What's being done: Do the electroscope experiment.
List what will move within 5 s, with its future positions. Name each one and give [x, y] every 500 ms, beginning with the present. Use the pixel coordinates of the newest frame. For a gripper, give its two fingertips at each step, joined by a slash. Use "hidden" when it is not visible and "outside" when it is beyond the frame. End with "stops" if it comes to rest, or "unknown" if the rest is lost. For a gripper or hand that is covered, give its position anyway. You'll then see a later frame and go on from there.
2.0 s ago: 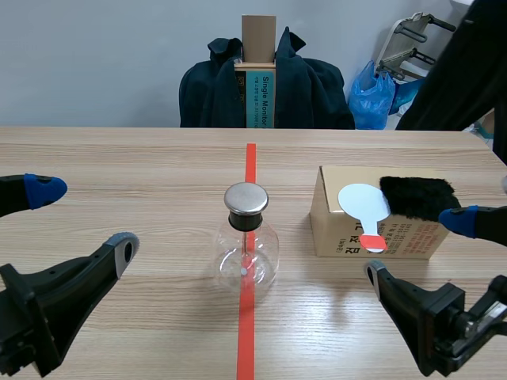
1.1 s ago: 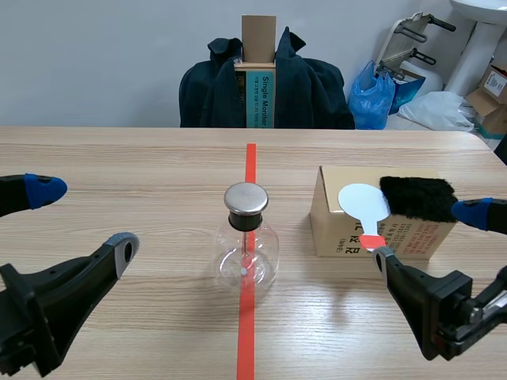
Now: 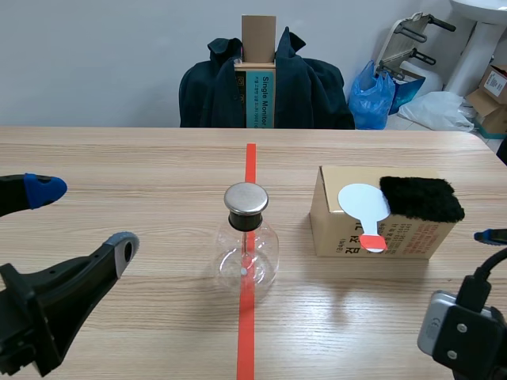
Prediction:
white paddle with red-taped handle: [365, 211] [365, 211] [365, 211] [365, 211] [366, 210] [371, 201] [410, 155] [490, 51] hidden hidden [335, 66]
robot's left gripper: [57, 189]/[122, 233] [57, 189]/[122, 233] [57, 189]/[122, 233] [57, 189]/[122, 233] [57, 189]/[122, 233] [57, 189]/[122, 233] [59, 197]/[124, 242] [77, 236]/[77, 236] [153, 264]/[153, 264] [193, 266]/[193, 266] [191, 264]/[191, 264]
robot's right gripper: [445, 326]/[476, 243] [394, 277]/[422, 210] [359, 278]/[387, 213] [356, 255]/[383, 191] [361, 257]/[387, 193] [373, 227]/[373, 226] [417, 194]/[417, 193] outside outside outside [362, 100]/[363, 99]

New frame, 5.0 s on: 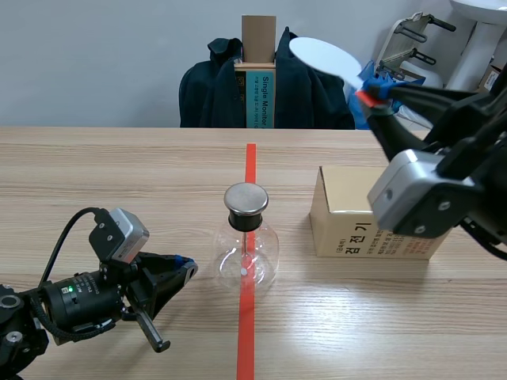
white paddle with red-taped handle: [335, 66] [308, 159] [314, 173] [281, 190] [269, 193] [282, 182] [313, 162] [325, 154] [309, 165] [282, 183] [282, 184]
robot's right gripper: [362, 100]/[363, 99] [334, 185]/[334, 183] [338, 197]/[339, 196] [311, 222]/[312, 220] [305, 211]/[305, 209] [305, 212]/[305, 211] [334, 186]/[334, 185] [358, 172]/[358, 171] [324, 193]/[324, 192] [304, 214]/[304, 213] [302, 217]/[302, 216]

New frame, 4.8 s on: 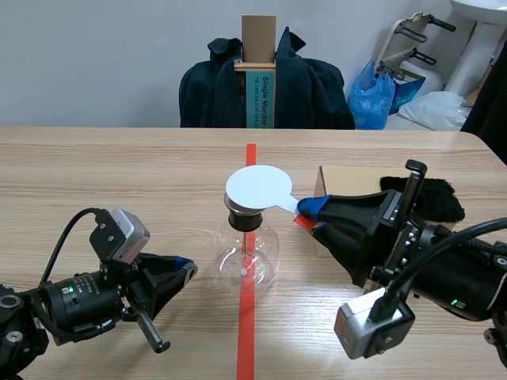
white paddle with red-taped handle: [266, 193] [306, 169] [361, 140] [483, 77] hidden hidden hidden [452, 169] [441, 203] [430, 204] [440, 205]
robot's left gripper: [190, 265]/[190, 265] [190, 265]/[190, 265] [190, 265]/[190, 265] [190, 266]/[190, 266] [190, 267]/[190, 267] [130, 286]/[130, 286] [70, 227]/[106, 307] [69, 231]/[107, 309] stops
robot's right gripper: [303, 216]/[303, 215] [310, 207]/[310, 205] [367, 167]/[368, 166] [499, 106]/[501, 105] outside outside outside [465, 191]/[466, 190] [452, 228]/[453, 226] [454, 234]/[455, 233] [430, 237]/[430, 236]

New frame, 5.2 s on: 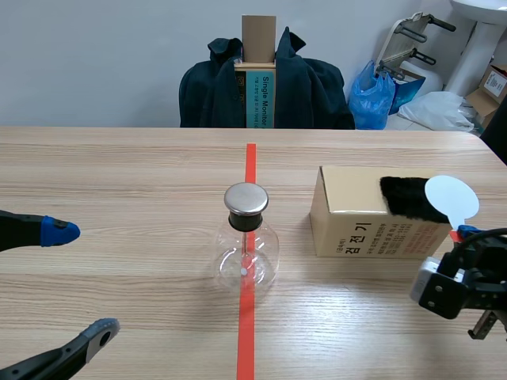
white paddle with red-taped handle: [454, 204] [414, 208] [444, 204] [444, 204] [444, 204] [433, 203] [477, 147] hidden hidden [442, 32] [338, 102]
robot's left gripper: [70, 234]/[107, 312] [70, 232]/[107, 310] [66, 227]/[106, 303] [65, 227]/[106, 302] [65, 226]/[106, 301] [65, 226]/[106, 302] [65, 227]/[106, 302] [95, 264]/[95, 265] [159, 276]/[159, 276] [188, 259]/[188, 259] [188, 263]/[188, 263]
robot's right gripper: [458, 236]/[458, 235] [426, 241]/[427, 240] [449, 240]/[450, 239] [429, 241]/[429, 240] [450, 238]/[451, 237] [441, 236]/[441, 235] [490, 175]/[491, 174] outside outside [465, 64]/[466, 62] [335, 132]/[336, 131]

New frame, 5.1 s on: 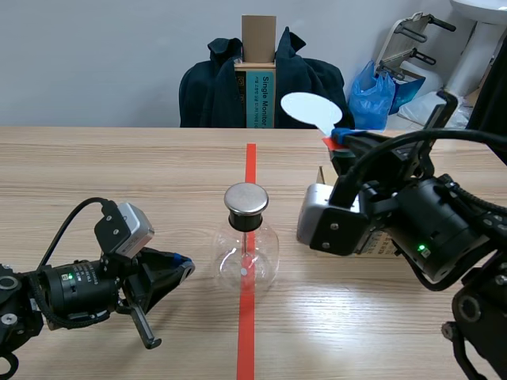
white paddle with red-taped handle: [316, 116] [322, 159] [285, 173] [264, 190] [251, 199] [266, 189] [306, 170] [317, 165] [284, 179] [253, 197] [270, 184]
robot's right gripper: [333, 142]/[333, 141] [338, 181]/[338, 180] [307, 197]/[307, 196] [288, 214]/[288, 213] [282, 220]/[282, 219] [288, 214]/[288, 213] [331, 190]/[331, 189] [337, 187]/[338, 186] [305, 204]/[305, 203] [283, 220]/[283, 219] [296, 208]/[296, 207]

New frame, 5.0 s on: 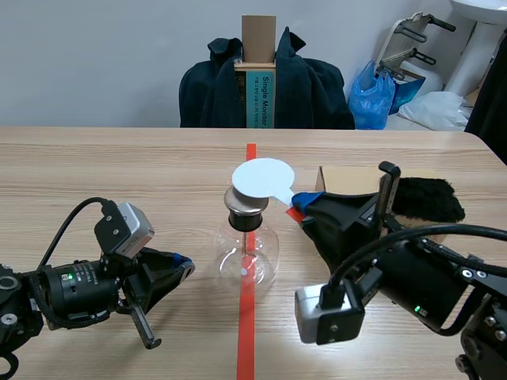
white paddle with red-taped handle: [270, 184] [317, 162] [298, 172] [268, 188] [253, 198] [255, 196] [278, 183] [317, 163] [300, 171] [267, 188] [252, 197]
robot's right gripper: [296, 208]/[296, 207] [349, 180]/[350, 179] [319, 194]/[319, 193] [287, 217]/[287, 216] [284, 221]/[284, 220] [284, 221]/[284, 220] [297, 209]/[297, 208] [343, 182]/[343, 181] [323, 191]/[324, 190] [286, 217]/[286, 216] [283, 221]/[283, 220]

